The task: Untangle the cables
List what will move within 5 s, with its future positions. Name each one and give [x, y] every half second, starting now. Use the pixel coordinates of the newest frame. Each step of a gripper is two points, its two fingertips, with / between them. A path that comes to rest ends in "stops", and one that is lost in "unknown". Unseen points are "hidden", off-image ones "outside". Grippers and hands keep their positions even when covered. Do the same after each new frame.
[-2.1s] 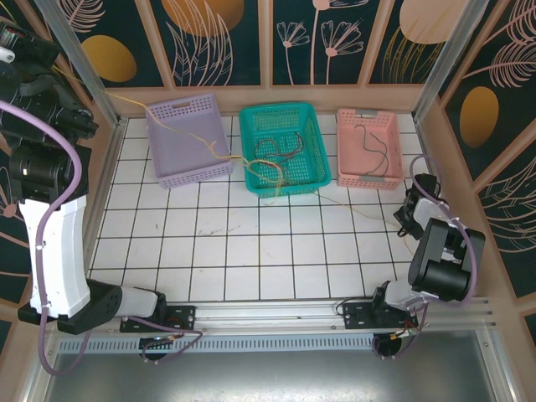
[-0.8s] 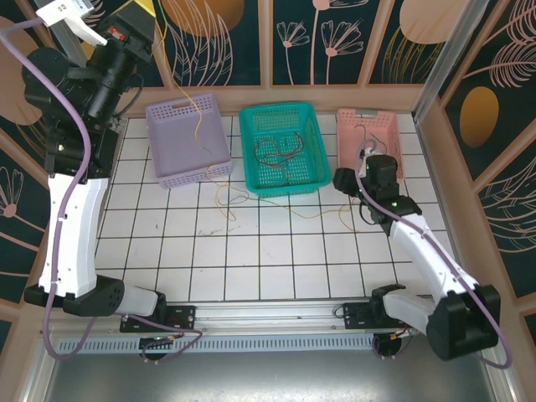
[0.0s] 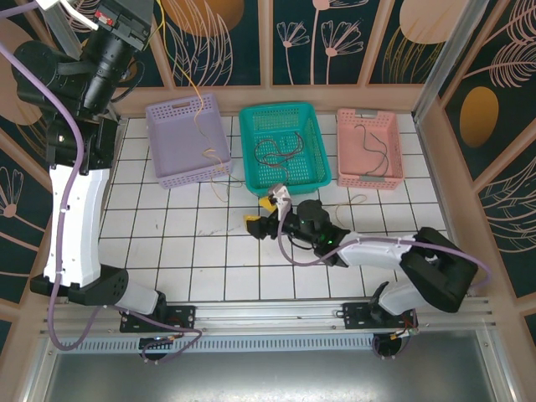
yellow cable: [199, 111] [207, 113] [202, 107] [200, 107] [197, 109] [193, 93] [179, 68] [185, 89] [206, 90] [207, 127] [209, 132]
yellow cable: [301, 206] [301, 206] [301, 206] [299, 208] [299, 212] [311, 216] [321, 218] [317, 224] [314, 228] stops
robot's left gripper: outside outside outside outside outside outside outside outside [163, 3]/[164, 3] [202, 45]/[203, 45] [219, 68]/[219, 68]
robot's right gripper: [245, 216]/[259, 202] [228, 195]/[243, 181] [229, 216]/[244, 202] [211, 201]/[231, 188] [225, 208]/[225, 208] [286, 223]/[286, 223] [308, 226]/[308, 226] [284, 229]/[284, 229] [280, 232]/[296, 228] [277, 177]/[293, 180] [260, 161]/[272, 170]

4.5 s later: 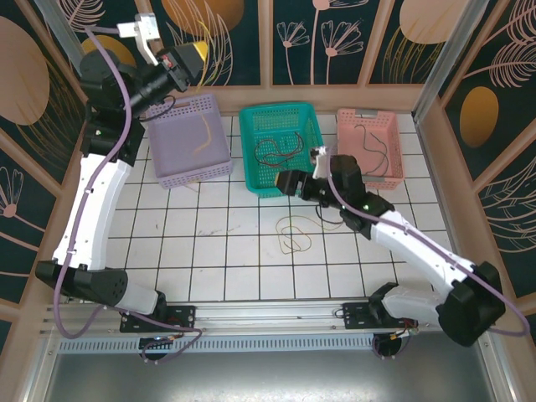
yellow cable: [207, 127] [209, 132] [210, 137] [224, 136] [221, 121] [224, 183] [215, 210] [212, 221] [212, 220] [213, 219] [227, 196]
robot's left gripper: [202, 44]/[202, 44] [219, 68]/[219, 68] [217, 66]/[217, 66] [217, 66]/[217, 66] [219, 72]/[219, 72] [217, 138]/[217, 138] [199, 181]/[199, 180] [195, 184]/[196, 183] [195, 184]/[196, 183] [189, 184]/[190, 183] [174, 183]/[175, 183]
robot's right gripper: [277, 178]/[293, 181] [260, 161]/[272, 169] [247, 182]/[259, 190] [234, 195]/[242, 198] [233, 203]/[240, 206] [249, 211]/[259, 211] [250, 243]/[260, 237] [241, 249]/[249, 242] [240, 250]/[244, 246] [246, 246]/[246, 246] [294, 207]/[294, 207]

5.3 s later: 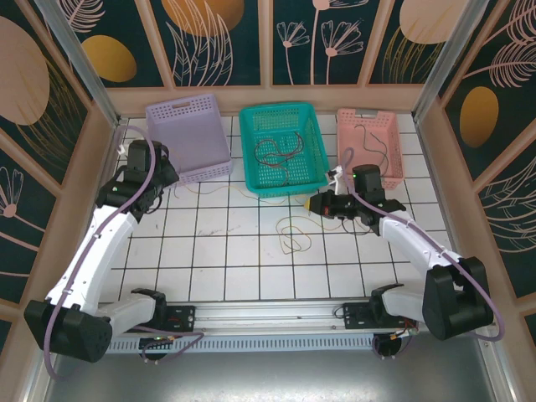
yellow cable: [229, 188] [224, 163] [215, 155] [191, 92] [188, 96] [188, 126] [190, 131] [194, 142] [204, 174] [204, 177] [207, 178]
purple basket: [188, 141] [188, 141] [188, 141] [188, 141] [189, 142] [192, 157] [193, 171] [194, 179] stops
robot's left gripper: [161, 170]/[161, 170] [175, 71]/[176, 71] [205, 62]/[205, 61] [164, 31]/[164, 31] [162, 49]/[163, 49] [165, 80]/[165, 79] [166, 83]/[167, 82] [176, 104]/[177, 104] [186, 146]/[188, 145] [173, 151]/[188, 142] [182, 141]/[195, 132]
robot's right gripper: [305, 205]/[305, 205] [264, 249]/[264, 249] [225, 259]/[225, 259] [201, 174]/[201, 174] [208, 156]/[208, 156] [207, 184]/[207, 184] [212, 208]/[212, 207] [213, 196]/[213, 196] [213, 210]/[213, 210] [213, 207]/[223, 203] [254, 186]/[264, 184]

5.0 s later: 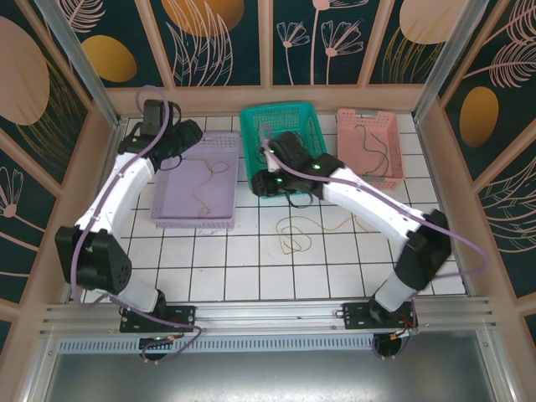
yellow cable: [314, 228] [314, 228] [314, 228] [314, 228] [314, 228] [313, 228] [312, 229] [311, 229] [310, 228] [306, 229] [303, 222]
robot's left gripper: [183, 141]/[196, 132] [251, 195]/[259, 191] [282, 217]/[293, 215] [274, 244]/[282, 243] [269, 242]/[279, 241] [272, 247]/[280, 246] [269, 246]/[270, 246] [267, 245]/[268, 245] [266, 221]/[267, 221] [264, 217]/[264, 217] [239, 204]/[259, 198]
robot's right gripper: [256, 186]/[265, 184] [335, 221]/[343, 224] [362, 218]/[370, 224] [321, 237]/[330, 240] [308, 239]/[317, 240] [305, 237]/[315, 238] [304, 238]/[313, 238] [305, 238]/[305, 238] [303, 239]/[303, 239] [295, 249]/[296, 249] [291, 231]/[291, 231]

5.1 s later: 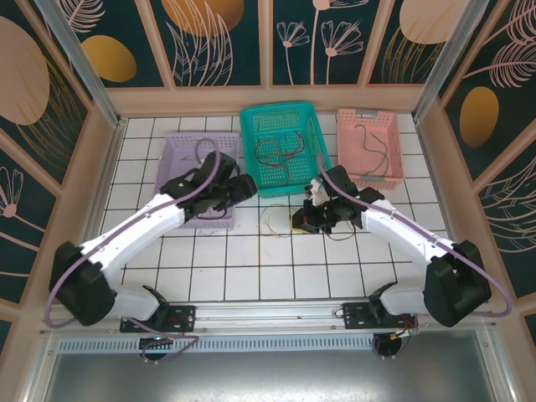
yellow cable: [303, 219] [304, 215] [305, 214] [306, 215] [306, 216] [306, 215] [306, 213] [289, 201] [250, 178] [221, 173] [197, 172]
robot's left gripper: [233, 197]/[252, 189] [253, 210]/[262, 196] [264, 211]/[270, 202] [269, 197]/[269, 196] [269, 193]/[269, 192] [269, 192]/[269, 191] [269, 192]/[269, 191] [204, 104]/[205, 103] [75, 46]/[76, 45] [37, 58]/[38, 57] [83, 37]/[83, 37]
robot's right gripper: [291, 227]/[291, 228] [288, 215]/[288, 216] [284, 210]/[284, 210] [289, 203]/[297, 209] [355, 228]/[363, 239] [352, 227]/[356, 233] [351, 230]/[351, 230] [372, 223]/[372, 224] [402, 211]/[402, 211] [413, 177]/[413, 177] [281, 165]/[281, 165]

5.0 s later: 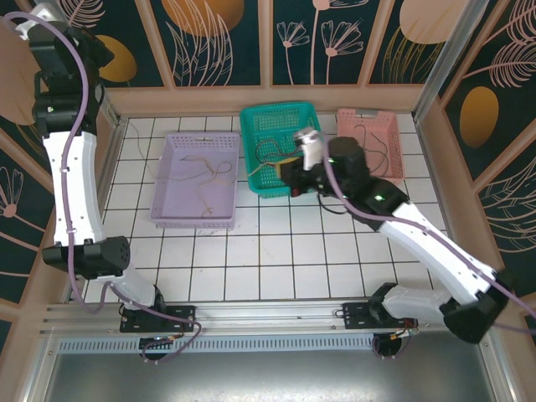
yellow cable: [207, 178] [207, 178] [207, 178] [207, 178] [207, 178] [207, 178] [207, 178] [207, 178] [210, 175] [218, 168] [226, 161]
yellow cable: [197, 172] [164, 151] [170, 138] [178, 157] [185, 165] [188, 170] [189, 174] [189, 177] [193, 175] [201, 169] [210, 163]
purple basket: [195, 180] [195, 180] [195, 180] [195, 180] [195, 180] [195, 180] [195, 180] [195, 180] [199, 177] [210, 171] [220, 164]
robot's left gripper: [84, 37]/[84, 36] [113, 25]/[114, 25] outside [141, 68]/[141, 67] [163, 114]/[163, 114] [171, 142]/[171, 142] [185, 173]/[188, 171] [153, 170]/[179, 153] [126, 179]/[153, 158] [131, 220]/[149, 196] [154, 204]/[172, 182]
robot's right gripper: [279, 166]/[279, 165] [219, 182]/[219, 182] [216, 181]/[216, 181] [207, 191]/[207, 191] [205, 192]/[212, 190] [214, 178]/[226, 176] [237, 170]/[250, 170] [282, 154]/[302, 158] [391, 154]/[417, 174] [382, 172]/[406, 192] [375, 171]/[399, 190]

